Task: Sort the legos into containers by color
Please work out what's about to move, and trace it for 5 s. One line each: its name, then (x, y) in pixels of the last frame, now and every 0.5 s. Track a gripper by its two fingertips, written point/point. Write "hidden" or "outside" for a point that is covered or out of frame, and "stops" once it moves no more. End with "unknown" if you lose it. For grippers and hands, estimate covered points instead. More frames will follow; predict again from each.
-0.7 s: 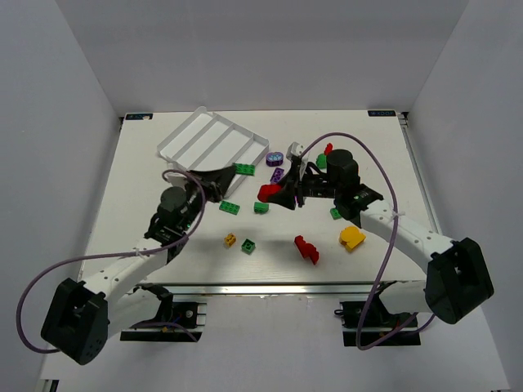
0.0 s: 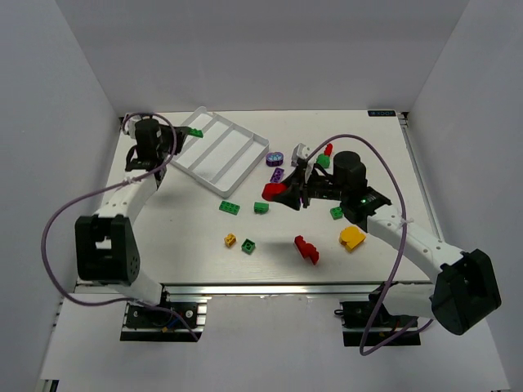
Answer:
flat green lego brick: (195, 132) (189, 133) (184, 134) (189, 130) (196, 134) (202, 141) stops
red lego brick: (274, 192) (277, 192) (281, 191) (282, 191) (282, 190) (282, 190) (282, 194) (278, 188) (255, 173) (222, 156) (220, 156)
robot's left gripper: (187, 130)/(187, 129) (176, 136)/(177, 135) (173, 135)/(173, 134) (182, 125)/(182, 124) (191, 133)/(192, 132) (194, 144)/(198, 136) (195, 132)/(197, 129) (226, 186)/(234, 176) (184, 200)/(198, 187) (166, 217)/(182, 200) (170, 219)/(186, 202)
robot's right gripper: (271, 196)/(274, 187) (277, 197)/(280, 188) (279, 196)/(282, 188) (280, 195)/(283, 186) (280, 195)/(283, 186) (280, 195)/(283, 186) (279, 198)/(282, 189) (277, 197)/(279, 187) (236, 159)/(241, 152) (220, 159)/(225, 153) (215, 158)/(227, 146)

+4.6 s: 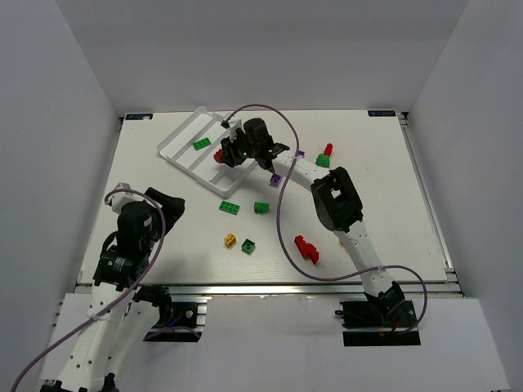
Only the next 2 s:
robot's left gripper: (166, 217)/(181, 199) (171, 219)/(186, 201) (199, 207)/(200, 205) (237, 220)/(257, 215) (241, 207)/(264, 199)
robot's right gripper: (220, 159)/(225, 154) (215, 158)/(227, 145) (255, 141)/(255, 141) (307, 221)/(318, 200) (322, 220)/(328, 213)

